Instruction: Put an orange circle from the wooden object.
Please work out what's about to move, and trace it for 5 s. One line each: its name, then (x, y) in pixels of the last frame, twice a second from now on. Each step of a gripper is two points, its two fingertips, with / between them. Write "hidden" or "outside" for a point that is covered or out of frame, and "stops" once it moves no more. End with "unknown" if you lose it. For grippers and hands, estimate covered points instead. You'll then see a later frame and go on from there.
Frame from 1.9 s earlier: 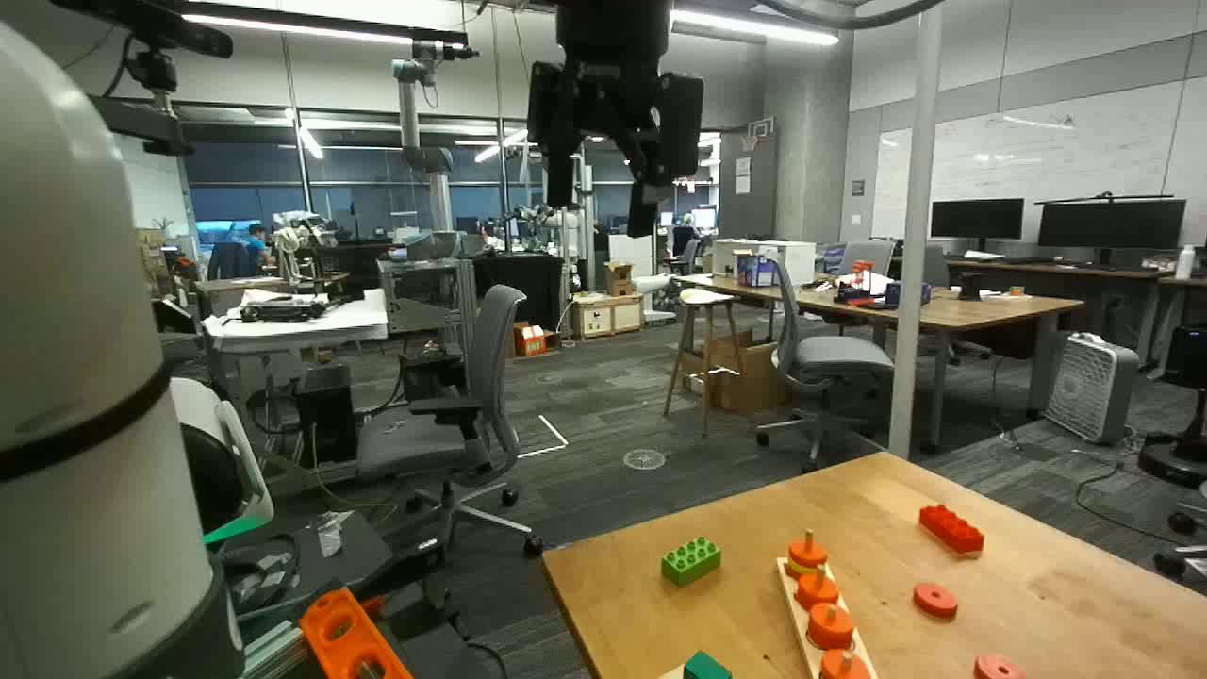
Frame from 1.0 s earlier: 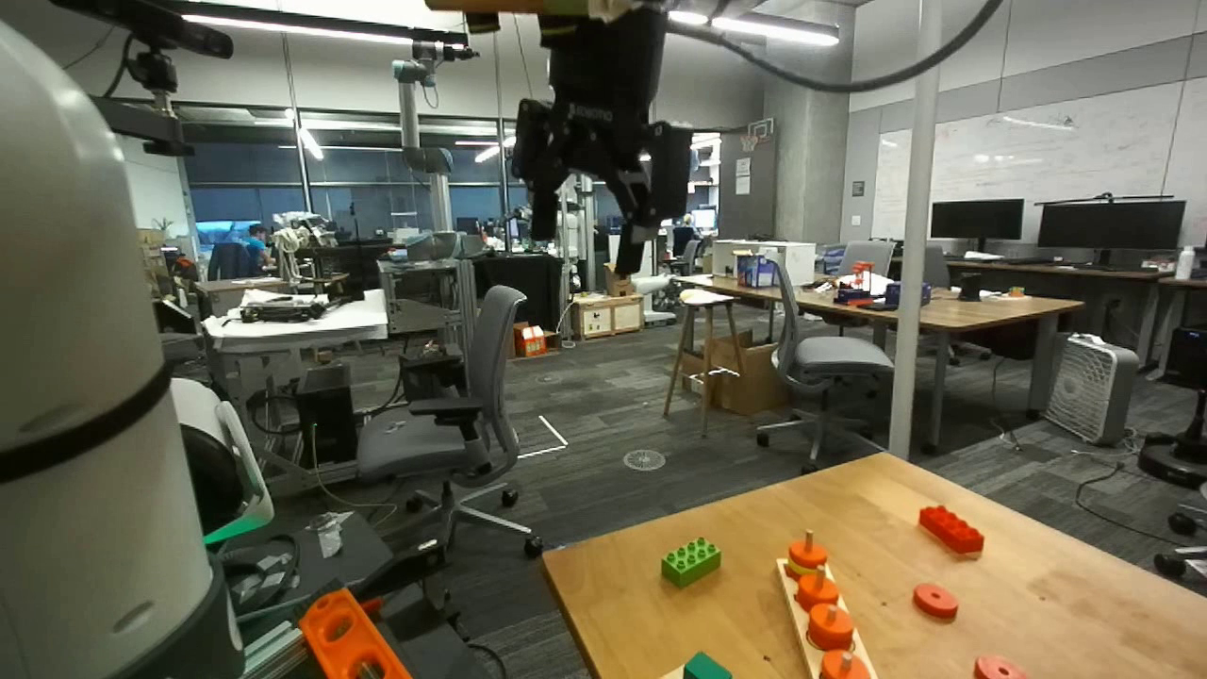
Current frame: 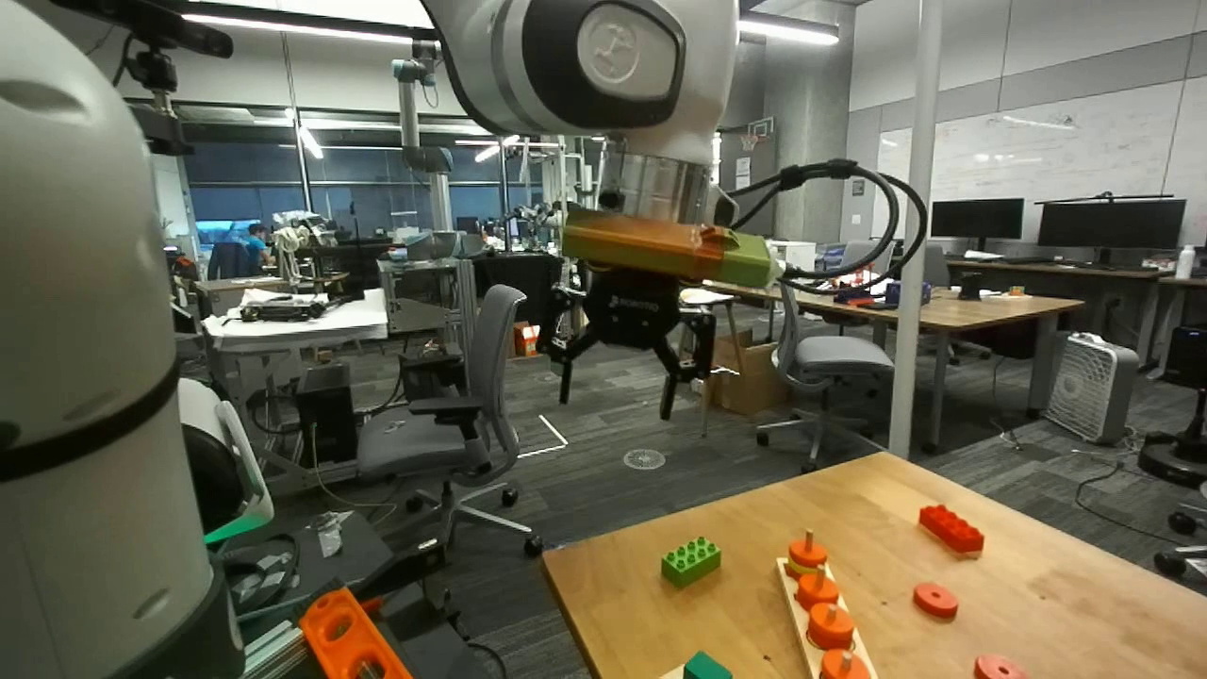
gripper: (663, 416)/(571, 403) (710, 467)/(623, 470) (746, 478)/(666, 490) (810, 483)/(732, 499) (883, 523)/(796, 533) (881, 552)/(792, 547) (885, 569)/(796, 557) (870, 567)/(783, 552) (861, 566)/(775, 551) (852, 568)/(773, 553) (829, 571)/(791, 564)

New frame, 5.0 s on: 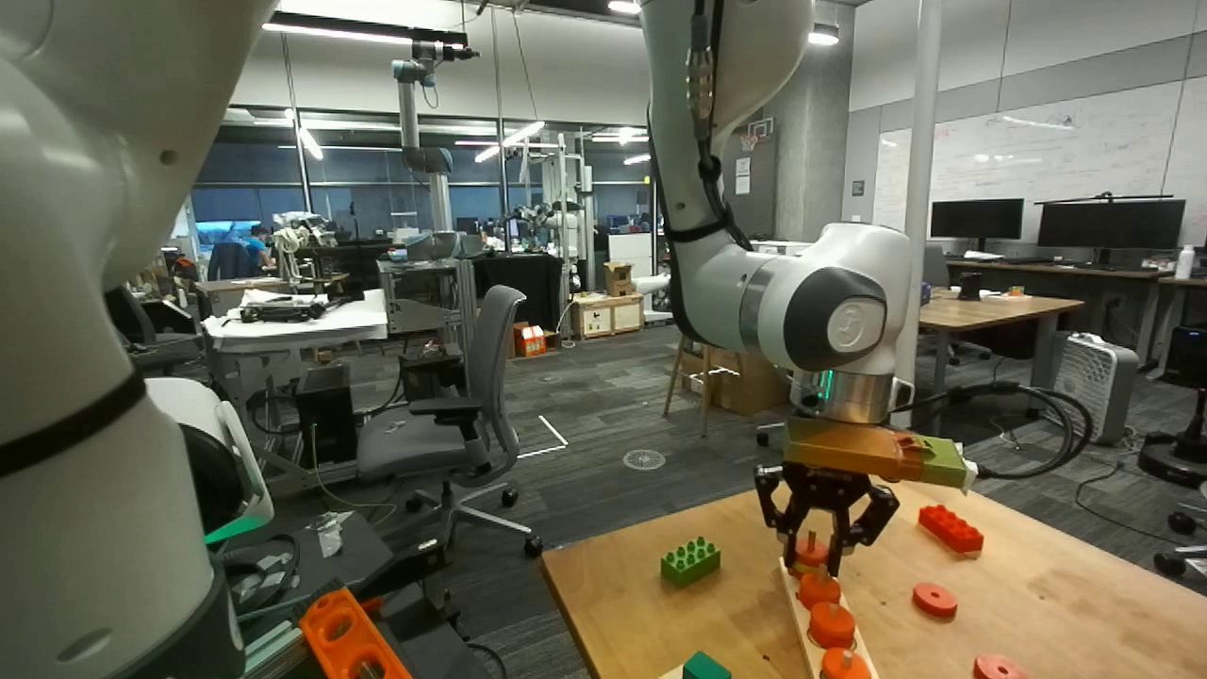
orange ring: (811, 553) (815, 544) (810, 534) (805, 517) (799, 490) (792, 499) (785, 509) (781, 514) stops
yellow ring: (809, 564) (813, 557) (808, 546) (803, 528) (797, 501) (790, 510) (783, 520) (780, 524) stops
gripper: (829, 571)/(791, 564) (838, 561)/(800, 556) (834, 551)/(796, 545) (822, 539)/(785, 531) (816, 504)/(779, 498) (813, 499)/(778, 492) (801, 530)/(767, 520) (792, 536)/(761, 526) (804, 534)/(757, 519) (817, 467)/(747, 452) (802, 375)/(725, 369)

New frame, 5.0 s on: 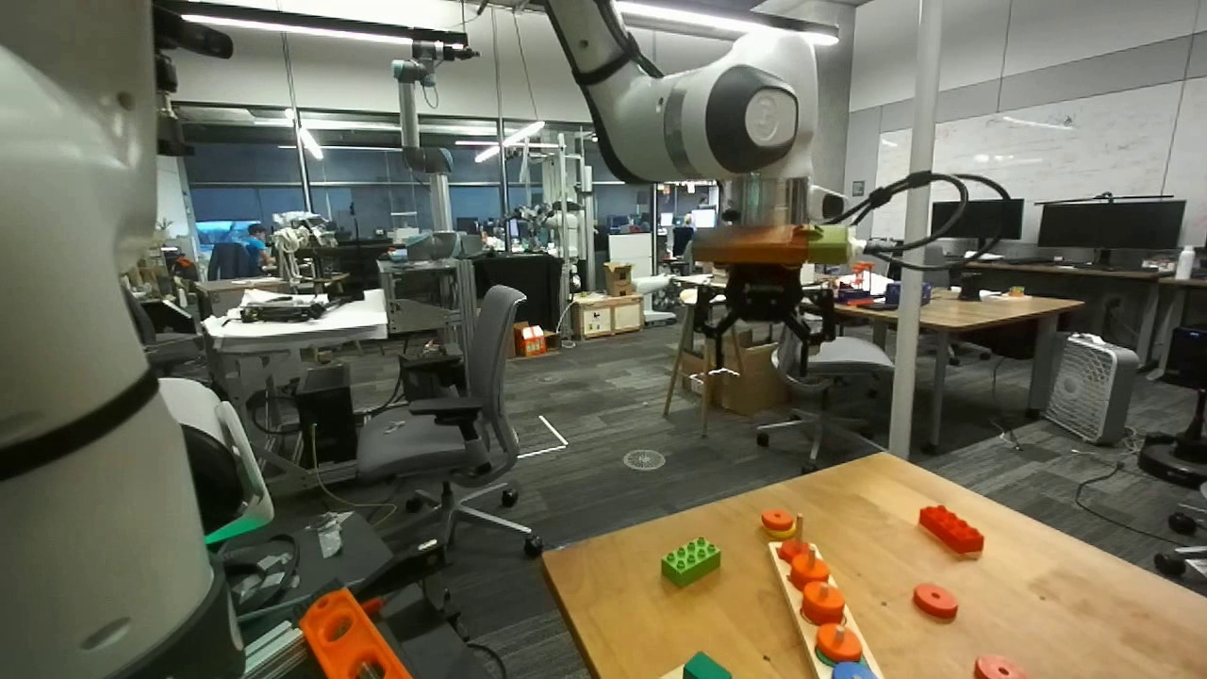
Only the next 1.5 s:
gripper: (802, 375)/(725, 369) (746, 331)/(657, 323) (608, 269)/(504, 246) unknown

